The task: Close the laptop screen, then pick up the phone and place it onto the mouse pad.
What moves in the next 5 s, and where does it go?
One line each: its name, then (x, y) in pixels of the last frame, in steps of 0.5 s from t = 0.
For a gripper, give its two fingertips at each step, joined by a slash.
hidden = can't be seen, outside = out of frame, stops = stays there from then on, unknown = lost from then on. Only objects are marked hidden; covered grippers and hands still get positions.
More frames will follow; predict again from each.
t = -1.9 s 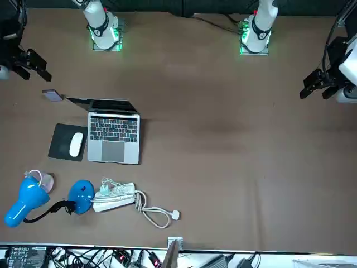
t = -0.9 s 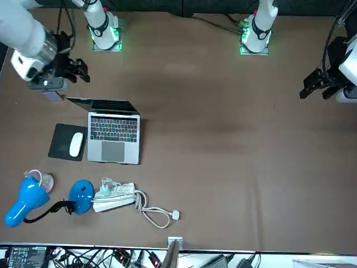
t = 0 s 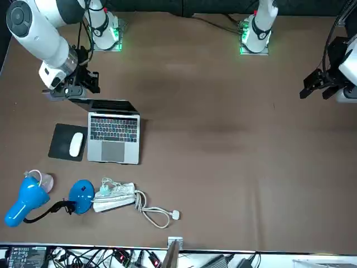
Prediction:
left gripper: (87, 93)/(99, 92) (92, 107)/(102, 106) (96, 121)/(105, 120) (102, 132)/(110, 130) (105, 140)/(112, 137) (85, 134)/(95, 130) (65, 124)/(76, 119) (49, 117)/(64, 105) (44, 109)/(56, 93) (41, 104)/(49, 86) (42, 104)/(47, 85)

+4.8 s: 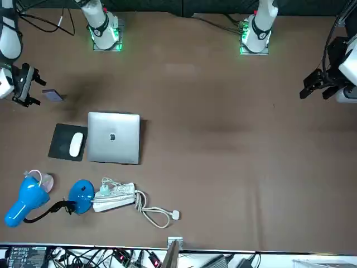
small lavender phone: (52, 95) (52, 95) (52, 95) (53, 95) (53, 96) (52, 98) (49, 103) (51, 121) (52, 138) (53, 149) (55, 152)
left gripper: (40, 104)/(46, 84) (44, 105)/(48, 87) (46, 103)/(51, 87) (49, 102)/(53, 87) (50, 101)/(54, 90) (50, 100)/(53, 93) (47, 104)/(50, 98) (48, 122)/(51, 115) (49, 139)/(52, 132) (51, 150)/(54, 143) (53, 153)/(56, 146)

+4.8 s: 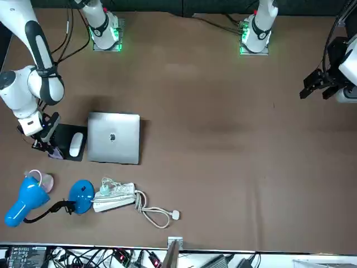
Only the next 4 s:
small lavender phone: (55, 152) (56, 151) (57, 150) (58, 148) (62, 145) stops
left gripper: (52, 153)/(56, 147) (53, 153)/(57, 144) (54, 153)/(59, 142) (55, 152)/(60, 138) (50, 147)/(59, 129) (43, 144)/(55, 126) (40, 140)/(54, 125) (37, 127)/(56, 118) (37, 116)/(58, 112)

